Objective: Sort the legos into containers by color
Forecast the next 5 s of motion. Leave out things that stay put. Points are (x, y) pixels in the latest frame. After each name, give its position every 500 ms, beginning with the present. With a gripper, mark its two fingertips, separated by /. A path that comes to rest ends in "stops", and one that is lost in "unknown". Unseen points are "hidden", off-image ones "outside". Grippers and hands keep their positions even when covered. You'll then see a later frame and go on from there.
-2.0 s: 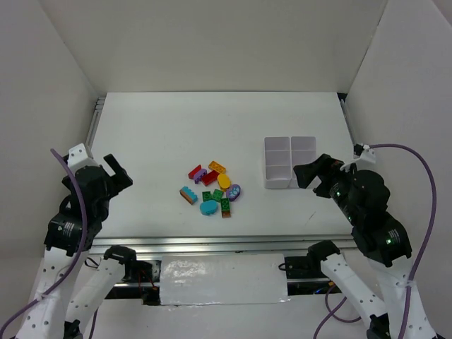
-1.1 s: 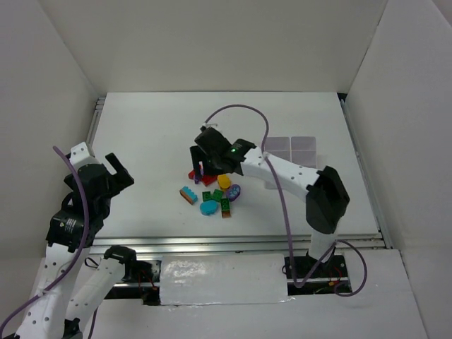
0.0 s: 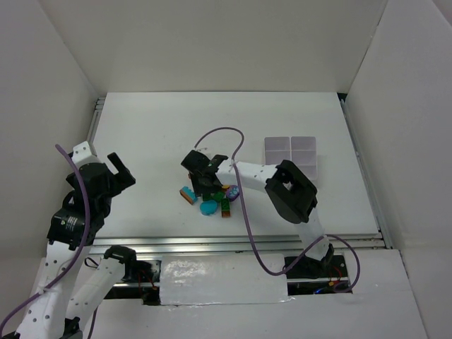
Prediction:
robot's right gripper: (200, 195)/(211, 192) (200, 191)/(208, 189) (258, 131)/(267, 132) (278, 130)/(287, 131) (277, 135)/(285, 136) (277, 136)/(285, 137) (274, 137)/(287, 138) (227, 159)/(244, 156) (211, 185)/(223, 182) (210, 195)/(222, 191) (212, 196)/(224, 192)

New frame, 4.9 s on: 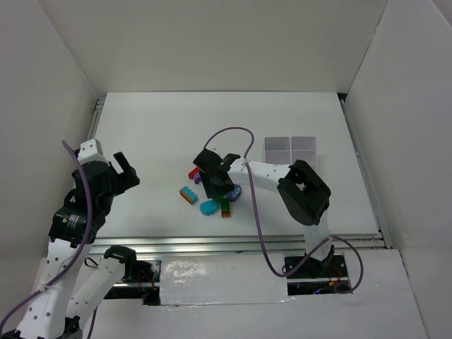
green square brick: (218, 197) (218, 197) (218, 197) (216, 200) (216, 200) (217, 201) (216, 196) (215, 190) (214, 183) (241, 160) (272, 137)
robot's right gripper: (212, 196)/(224, 192) (212, 197)/(223, 193) (210, 197)/(221, 193) (209, 200)/(222, 195) (209, 203)/(223, 196) (211, 202)/(222, 196) (210, 198)/(220, 192) (206, 191)/(216, 185) (209, 182)/(220, 177) (221, 174)/(232, 170) (266, 135)/(278, 135)

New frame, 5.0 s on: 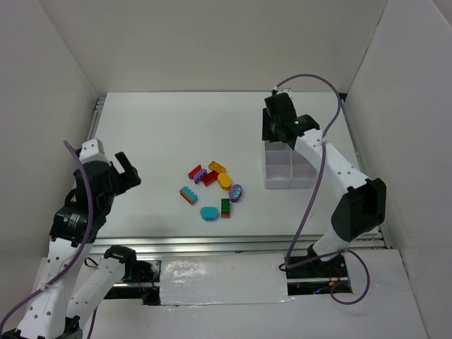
green rectangular brick: (225, 205) (225, 205) (225, 205) (225, 205) (225, 205) (225, 205) (225, 205) (225, 205) (224, 200) (219, 188) (211, 185)
brown flat plate: (226, 209) (226, 209) (226, 209) (226, 209) (226, 209) (226, 209) (226, 209) (226, 209) (224, 204) (218, 191) (207, 189)
robot's left gripper: (108, 179)/(134, 169) (109, 179)/(135, 169) (109, 179)/(135, 169) (108, 179)/(134, 169) (108, 179)/(134, 169) (110, 179)/(135, 169) (109, 179)/(135, 169) (108, 179)/(134, 169) (108, 179)/(134, 169) (113, 178)/(138, 169) (174, 185)/(184, 197)
robot's right gripper: (267, 135)/(279, 135) (274, 134)/(286, 135) (273, 137)/(284, 137) (273, 140)/(283, 140) (262, 141)/(279, 141) (229, 161)/(253, 159) (214, 199)/(231, 196) (217, 202)/(232, 201) (222, 203)/(230, 202) (215, 190)/(223, 189) (207, 177)/(211, 174)

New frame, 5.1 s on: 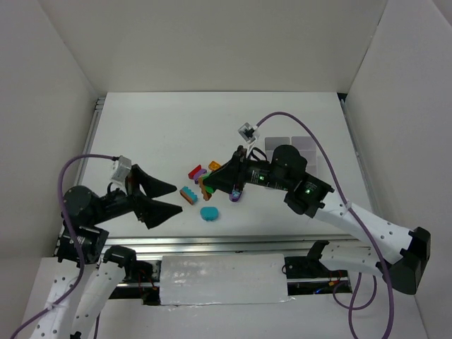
green rectangular brick: (209, 185) (187, 189) (180, 192) (188, 188) (220, 162) hidden hidden hidden hidden hidden hidden
brown flat plate: (204, 189) (182, 194) (175, 198) (176, 197) (170, 184) (153, 175) (151, 175) (152, 175) (154, 176) (159, 177) (167, 181)
robot's left gripper: (176, 188)/(182, 206) (182, 188)/(182, 206) (181, 195)/(180, 203) (182, 194)/(182, 202) (170, 171)/(175, 176) (149, 175)/(158, 174) (149, 174)/(158, 174) (150, 175)/(159, 175) (152, 175)/(161, 175) (159, 176)/(168, 178) (177, 177)/(181, 180)
robot's right gripper: (203, 179)/(207, 176) (182, 187)/(182, 182) (174, 191)/(174, 185) (188, 191)/(188, 184) (230, 146)/(237, 145) (285, 129)/(293, 133) (281, 133)/(289, 137) (278, 138)/(285, 142) (274, 140)/(285, 146) (247, 142)/(262, 146) (194, 201)/(199, 192)

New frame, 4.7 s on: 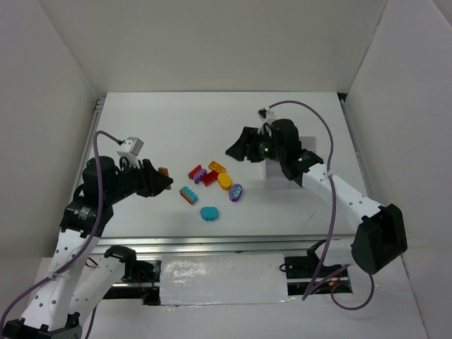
brown flat plate: (165, 179) (169, 182) (173, 185) (173, 186) (186, 180) (235, 160) (274, 151) (273, 153) (275, 156) (276, 160) (275, 162)
robot's left gripper: (164, 177)/(172, 179) (178, 178)/(182, 181) (180, 183)/(182, 186) (179, 183)/(181, 186) (159, 166)/(173, 169) (121, 172)/(146, 165) (120, 178)/(145, 172) (122, 178)/(147, 173) (124, 177)/(148, 173) stops
robot's right gripper: (226, 152)/(239, 152) (189, 203)/(192, 193) (175, 201)/(174, 194) (174, 199)/(173, 195) (175, 201)/(175, 197) (240, 159)/(244, 163) (266, 152)/(268, 159) (265, 151)/(265, 159) (270, 155)/(270, 162) stops

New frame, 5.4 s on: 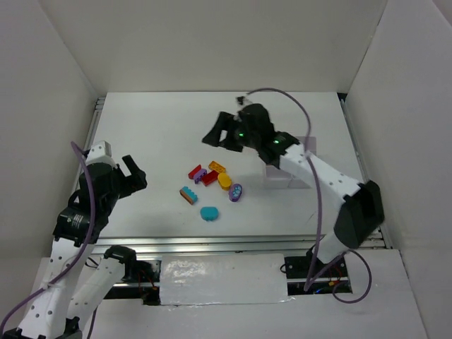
teal rectangular brick: (189, 194) (189, 194) (188, 196) (189, 198) (190, 191) (187, 184) (186, 181) (188, 184) (189, 189) (190, 195) (190, 198)
brown flat plate: (186, 197) (186, 197) (185, 199) (186, 200) (186, 194) (182, 188) (182, 186) (182, 188) (183, 193) (183, 198) (184, 200)
robot's left gripper: (118, 181)/(143, 172) (110, 184)/(135, 173) (113, 182)/(137, 172) (113, 182)/(138, 173) (131, 183)/(153, 174) (165, 183)/(179, 176) (178, 182)/(181, 180) (179, 181)/(183, 179) (183, 181)/(185, 183) (183, 192)/(183, 199) (183, 194)/(183, 200)
robot's right gripper: (204, 141)/(220, 145) (184, 200)/(198, 190) (184, 201)/(194, 194) (184, 202)/(191, 197) (191, 199)/(198, 195) (184, 193)/(191, 188) (182, 190)/(189, 185) (177, 197)/(193, 185) (198, 206)/(205, 190) (195, 202)/(197, 191) (186, 201)/(187, 195)

